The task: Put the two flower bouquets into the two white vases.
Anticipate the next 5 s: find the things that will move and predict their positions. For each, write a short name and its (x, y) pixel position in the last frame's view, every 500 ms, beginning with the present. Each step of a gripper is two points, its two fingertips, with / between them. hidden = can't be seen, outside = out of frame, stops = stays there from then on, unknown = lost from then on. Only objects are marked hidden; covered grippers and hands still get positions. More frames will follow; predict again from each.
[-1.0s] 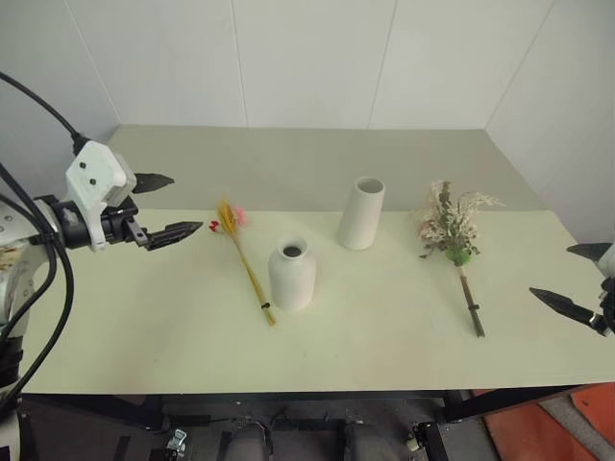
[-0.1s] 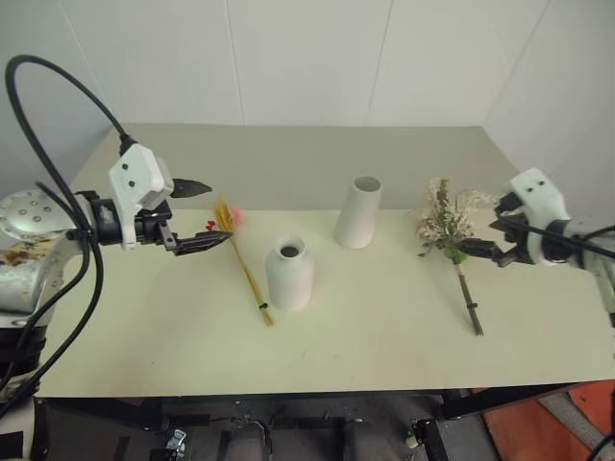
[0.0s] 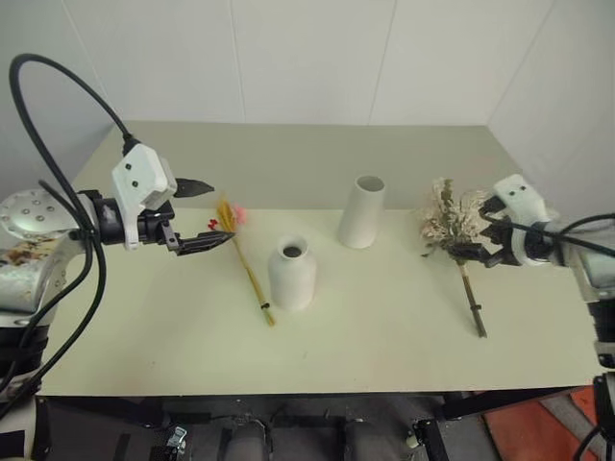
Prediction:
dried rose and eucalyptus bouquet: (455, 246) (455, 246) (464, 200) (486, 25) (413, 54) (399, 95) (385, 136) (378, 142) (383, 143) stops
yellow wheat bouquet with pink flower: (239, 252) (239, 252) (239, 252) (239, 252) (239, 252) (239, 252) (239, 252) (239, 252) (239, 252) (243, 251) (247, 219)
left gripper: (215, 189)/(235, 233) (213, 206)/(234, 250) (210, 203)/(231, 247) (204, 201)/(226, 245) (195, 204)/(219, 247) (193, 204)/(217, 245) (190, 204)/(216, 243) (205, 215)/(234, 245) (230, 227)/(261, 253) (244, 234)/(273, 253) (253, 226)/(260, 227)
right gripper: (480, 232)/(447, 250) (467, 225)/(447, 268) (467, 212)/(460, 222) (471, 53)/(462, 54) (401, 88)/(390, 91) (392, 131)/(373, 145) (383, 174)/(355, 199) (409, 190)/(376, 217) (445, 192)/(406, 217) (468, 201)/(425, 225) (492, 207)/(450, 235)

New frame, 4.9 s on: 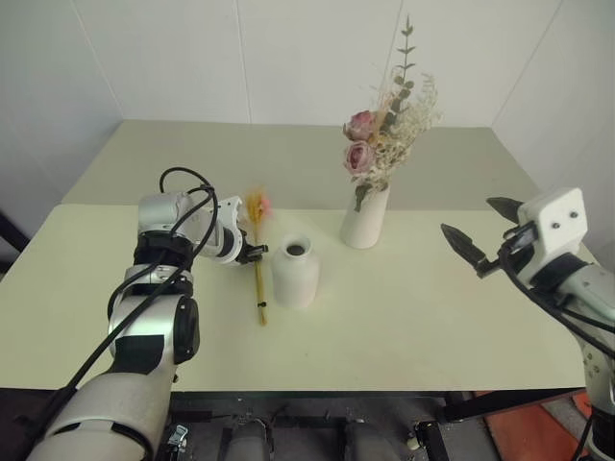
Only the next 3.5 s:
yellow wheat bouquet with pink flower: (258, 249) (207, 99) (255, 67) (287, 85) (304, 165) (318, 181) stops
left gripper: (261, 248)/(268, 249) (221, 137)/(227, 139) (270, 100)/(276, 102) (296, 135)/(302, 138) (300, 164)/(304, 185) (259, 198)/(264, 236) (202, 226)/(210, 271) (185, 222)/(200, 267)
right gripper: (485, 200)/(440, 225) (521, 234)/(490, 279) (516, 261)/(495, 311) (520, 269)/(497, 318) (525, 271)/(502, 320) (532, 267)/(506, 315) (544, 260)/(517, 306) (554, 251)/(528, 298)

